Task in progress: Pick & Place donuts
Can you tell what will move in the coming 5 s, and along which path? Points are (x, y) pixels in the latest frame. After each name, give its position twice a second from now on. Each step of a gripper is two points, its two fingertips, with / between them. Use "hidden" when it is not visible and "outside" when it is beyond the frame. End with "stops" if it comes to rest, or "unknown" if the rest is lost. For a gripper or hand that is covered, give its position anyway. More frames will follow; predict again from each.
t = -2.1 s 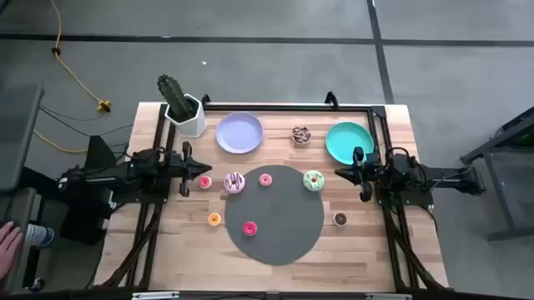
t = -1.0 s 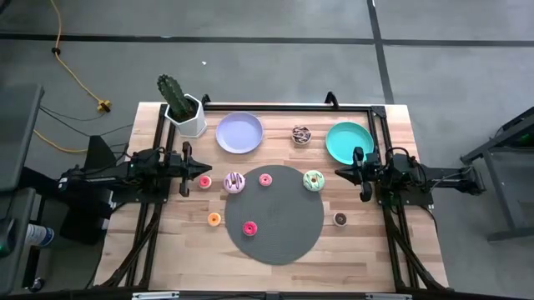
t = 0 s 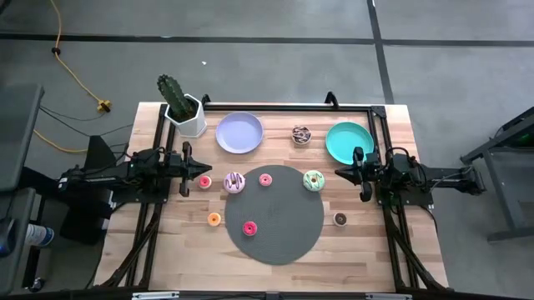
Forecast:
robot's left gripper: (211, 168)/(211, 168) (211, 167)/(211, 168) (211, 168)/(211, 168) (211, 167)/(211, 167) (207, 162)/(207, 163) (197, 155)/(197, 155) (193, 171)/(193, 171) (197, 175)/(197, 178) (203, 173)/(205, 182) (196, 175)/(202, 180) (200, 175)/(211, 183)

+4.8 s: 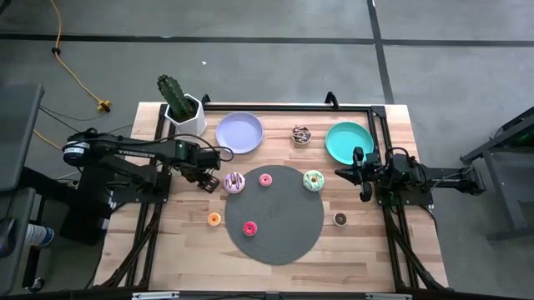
robot's left gripper: (200, 178)/(207, 184) (198, 174)/(211, 186) (199, 172)/(212, 185) (201, 175)/(212, 188) (203, 176)/(213, 190) (203, 178)/(211, 189) (201, 179)/(209, 189) (201, 179)/(208, 189) (202, 178)/(209, 188) (203, 179)/(208, 186) (216, 170)/(220, 178)

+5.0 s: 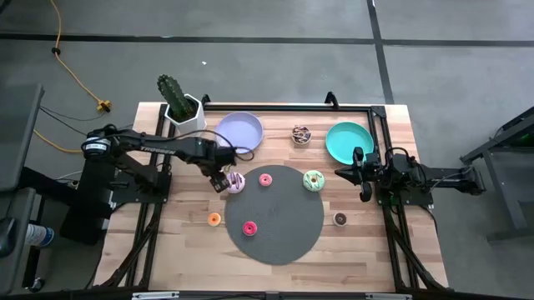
robot's left gripper: (216, 170)/(220, 178) (231, 146)/(236, 154) (241, 137)/(245, 144) (242, 137)/(246, 145) (242, 138)/(246, 146) (240, 140)/(244, 148) (236, 133)/(242, 147) (235, 131)/(242, 145) (229, 148)/(237, 162) (220, 171)/(220, 189) (212, 199)/(206, 219)

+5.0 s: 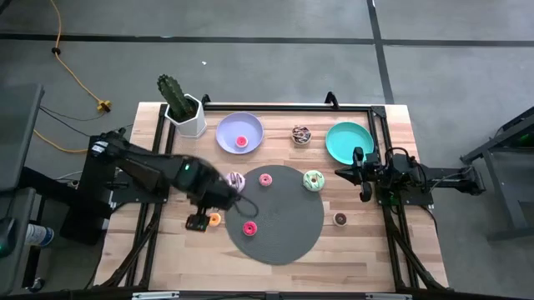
small orange donut: (214, 219) hidden hidden hidden hidden hidden hidden hidden hidden (229, 217) (244, 198)
robot's left gripper: (212, 199)/(206, 219) (208, 206)/(206, 226) (211, 204)/(211, 223) (215, 206)/(212, 225) (217, 206)/(214, 228) (218, 209)/(214, 230) (218, 211)/(215, 229) (217, 214)/(216, 226) (220, 215)/(220, 225) (228, 217)/(228, 226) (246, 201)/(247, 208)

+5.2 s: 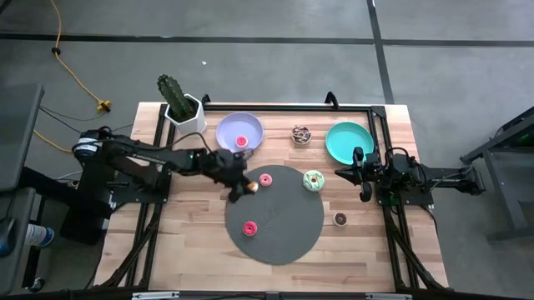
robot's left gripper: (254, 185)/(256, 192) (248, 138)/(254, 141) (226, 135)/(234, 137) (228, 137)/(240, 143) (231, 136)/(245, 142) (233, 133)/(244, 146) (233, 137)/(242, 151) (229, 133)/(238, 147) stops

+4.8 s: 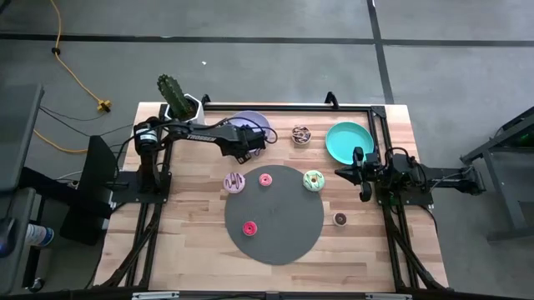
robot's left gripper: (229, 130)/(238, 144) (228, 128)/(237, 141) (229, 128)/(238, 142) (230, 129)/(237, 141) (232, 133)/(236, 140) (233, 136)/(235, 138) (234, 137)/(234, 137) (235, 133)/(235, 133) (252, 133)/(252, 133) (263, 134)/(263, 134) (260, 134)/(260, 134)

